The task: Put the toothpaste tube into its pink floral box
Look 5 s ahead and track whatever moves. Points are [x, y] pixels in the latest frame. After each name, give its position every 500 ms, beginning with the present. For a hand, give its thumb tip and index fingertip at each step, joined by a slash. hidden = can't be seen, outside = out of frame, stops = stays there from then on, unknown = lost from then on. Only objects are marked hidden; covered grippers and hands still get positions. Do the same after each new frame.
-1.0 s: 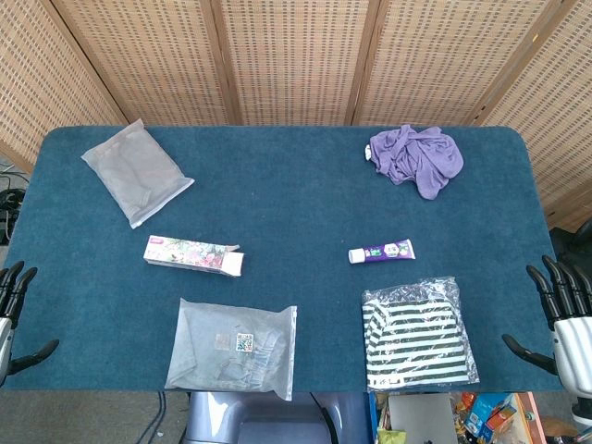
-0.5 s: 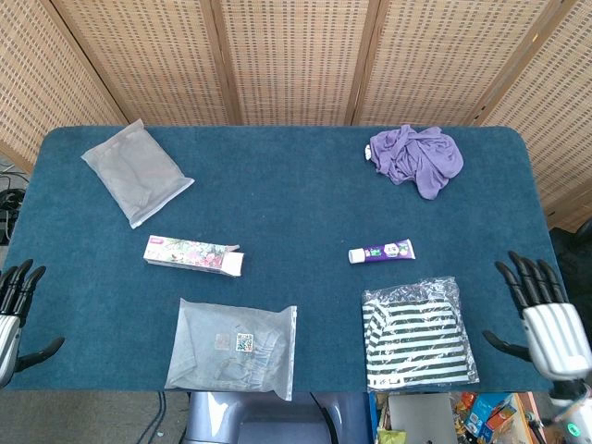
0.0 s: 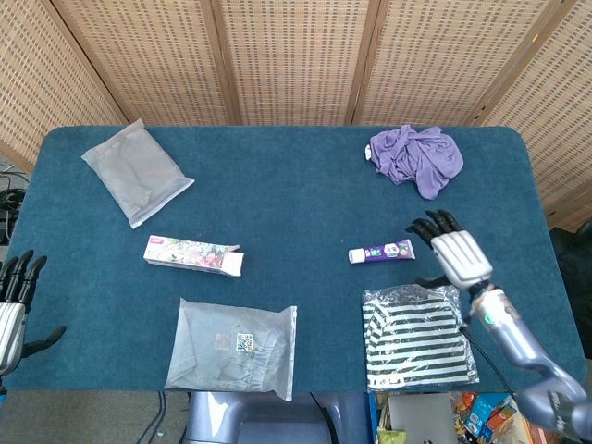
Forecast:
purple toothpaste tube: [381, 252] [381, 252] [381, 252] [381, 252] [383, 255] [389, 258] [399, 259] [403, 257] [406, 254] [408, 234] [401, 218]
pink floral box: [193, 255] [193, 255] [193, 255] [193, 255] [193, 255] [193, 255] [193, 255] [193, 255] [196, 258] [231, 242] [283, 231]
left hand: [65, 327]/[45, 257] [59, 321]/[36, 250] [56, 319]/[33, 248] [55, 316]/[31, 246] [60, 312]/[38, 242] [92, 295]/[86, 229] [150, 270]/[168, 213] [178, 274]/[199, 230] [189, 274]/[203, 238] [225, 258]/[232, 223] [280, 249]/[284, 213]
right hand: [416, 281]/[407, 229] [387, 270]/[377, 236] [381, 268]/[372, 237] [382, 265]/[376, 240] [385, 264]/[381, 243] [391, 266]/[389, 246] [403, 268]/[400, 247] [406, 266]/[403, 245] [408, 264]/[406, 242] [413, 243]/[406, 220] [405, 229]/[390, 200]

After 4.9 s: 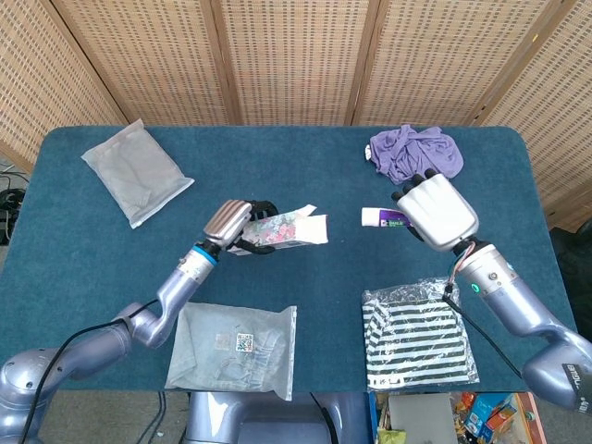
purple toothpaste tube: [402, 218] [393, 218] [396, 213] [399, 210] [401, 209] [393, 203] [376, 222] [370, 216] [364, 198] [357, 188] hidden
pink floral box: [276, 232] [312, 228] [318, 226] [321, 225] [320, 224] [321, 224] [319, 219] [320, 216] [323, 216] [330, 221] [326, 222]
left hand: [273, 250]/[277, 214] [309, 246]/[313, 208] [318, 245]/[321, 207] [321, 245]/[324, 206] [320, 244]/[324, 205] [322, 244]/[325, 204] [322, 237]/[323, 197] [322, 235]/[320, 194] [325, 235]/[320, 193] [330, 240]/[326, 198] [325, 241]/[321, 198]
right hand: [410, 229]/[395, 199] [387, 228]/[369, 203] [385, 222]/[364, 201] [388, 217]/[364, 196] [393, 215]/[366, 191] [393, 211]/[352, 200] [423, 204]/[346, 166] [461, 169]/[397, 124] [535, 125]/[473, 81] [538, 128]/[478, 85] [537, 131]/[477, 90]

